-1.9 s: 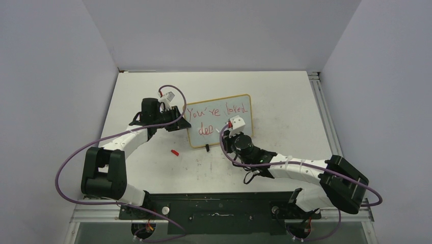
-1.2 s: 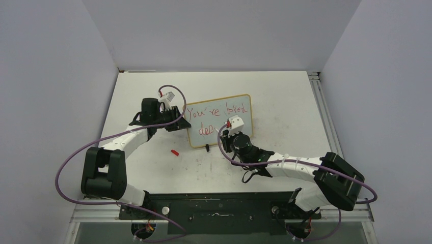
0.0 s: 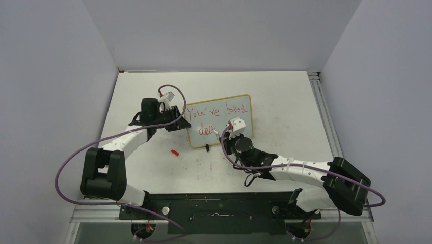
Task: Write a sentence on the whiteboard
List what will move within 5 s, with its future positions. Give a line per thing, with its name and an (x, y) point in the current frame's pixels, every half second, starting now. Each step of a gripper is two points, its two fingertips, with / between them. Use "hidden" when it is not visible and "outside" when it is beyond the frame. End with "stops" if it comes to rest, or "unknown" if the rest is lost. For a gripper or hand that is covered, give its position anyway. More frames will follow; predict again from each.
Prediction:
white marker pen: (223, 141) (224, 138) (223, 138) (227, 138) (226, 140) (225, 142) (224, 142) (224, 142) (226, 139) (228, 135) (230, 133)
robot's right gripper: (220, 138)/(223, 136) (222, 135)/(225, 134) (221, 135)/(224, 134) (225, 135)/(228, 134) (223, 138)/(226, 137) (222, 140)/(225, 138) (222, 139)/(225, 138) (222, 138)/(225, 137) (224, 136)/(226, 135) (225, 132)/(228, 131) (227, 130)/(230, 129)

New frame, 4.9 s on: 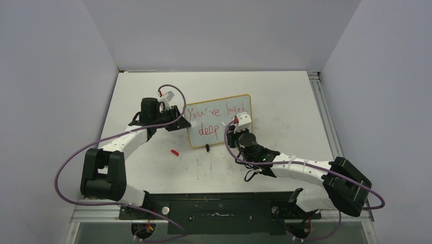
white marker pen: (230, 133) (229, 134) (230, 138) (232, 141) (232, 140) (233, 139) (234, 141) (235, 140) stops
robot's right gripper: (227, 130)/(230, 129) (227, 130)/(230, 129) (227, 137)/(230, 136) (231, 139)/(234, 138) (230, 135)/(233, 135) (230, 135)/(233, 134) (233, 139)/(236, 139) (233, 138)/(236, 137) stops

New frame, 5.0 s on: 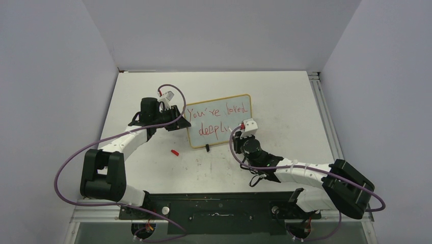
white marker pen: (236, 138) (231, 149) (239, 142) (241, 141) (240, 142) (241, 139) (248, 135) (253, 133) (256, 132) stops
robot's left gripper: (187, 125)/(190, 124) (187, 125)/(190, 124) (187, 124)/(190, 124) (187, 124)/(190, 124) (187, 124)/(190, 124) (186, 124)/(190, 124) (166, 126)/(176, 123) (165, 152)/(175, 147) (171, 156)/(178, 152) (173, 148)/(181, 144) (170, 152)/(178, 150)
robot's right gripper: (233, 136)/(236, 136) (228, 148)/(231, 147) (235, 140)/(238, 139) (239, 138)/(242, 138) (237, 140)/(240, 140) (238, 138)/(241, 138) (246, 133)/(249, 132) (251, 131)/(254, 130) (254, 130)/(257, 130) stops

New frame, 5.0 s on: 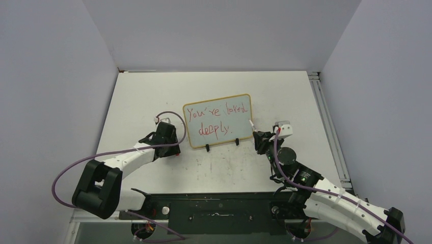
white marker pen: (257, 133) (257, 133) (257, 134) (255, 136) (246, 137) (234, 144) (229, 157) (226, 166) stops
red marker cap: (178, 152) (177, 152) (176, 152) (173, 152) hidden (190, 148) (199, 160) (205, 169) stops
robot's left gripper: (170, 152)/(177, 150) (174, 150)/(179, 149) (175, 151)/(176, 150) (167, 143)/(168, 143) (166, 127)/(167, 127) (195, 152)/(196, 153) (205, 165)/(206, 167) (206, 168)/(206, 169) stops
robot's right gripper: (255, 132)/(258, 131) (255, 132)/(258, 131) (255, 132)/(259, 131) (256, 135)/(259, 135) (245, 131)/(248, 130) (228, 148)/(230, 146) (225, 165)/(227, 163) stops

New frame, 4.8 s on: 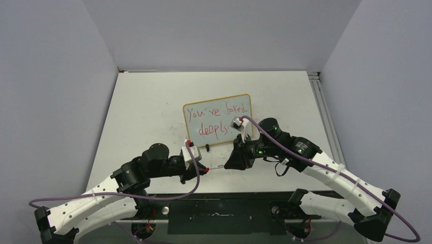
white marker pen: (225, 166) (224, 168) (223, 171) (222, 175) (222, 178) (225, 171) (226, 159) (225, 154) stops
red marker cap: (205, 170) (205, 172) (205, 176) (206, 179) (206, 182) (208, 171) (209, 157) (206, 150) (205, 151) stops
robot's left gripper: (206, 169)/(207, 171) (206, 170)/(206, 171) (207, 175)/(207, 177) (208, 178)/(208, 180) (207, 169)/(209, 178) (203, 149)/(212, 164) (204, 139)/(210, 148) (207, 146)/(209, 153) (207, 148)/(208, 152) stops
robot's right gripper: (225, 166)/(226, 164) (225, 167)/(226, 165) (221, 173)/(222, 171) (219, 177)/(220, 175) (221, 178)/(222, 176) (224, 170)/(225, 169) (228, 159)/(229, 157) (225, 155)/(225, 153) stops

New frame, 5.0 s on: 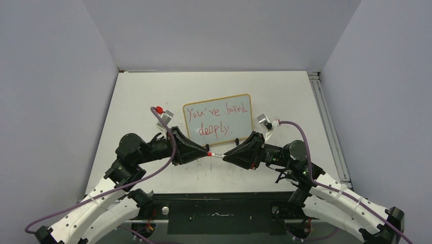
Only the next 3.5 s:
white marker pen: (224, 156) (224, 157) (224, 156) (229, 155) (236, 174) stops
red marker cap: (205, 154) (205, 154) (205, 154) (214, 151) (223, 170) (225, 166) stops
robot's left gripper: (208, 151)/(208, 152) (209, 152)/(210, 154) (211, 152)/(212, 154) (181, 130)/(195, 140) (155, 134)/(176, 137) (150, 134)/(171, 134) (134, 135)/(156, 130) (127, 135)/(149, 128)
robot's right gripper: (223, 157)/(223, 155) (223, 158)/(222, 155) (223, 157)/(223, 155) (230, 157)/(231, 155) (232, 173)/(235, 172) (233, 173)/(250, 168) (260, 138)/(279, 141) (281, 121)/(303, 126)

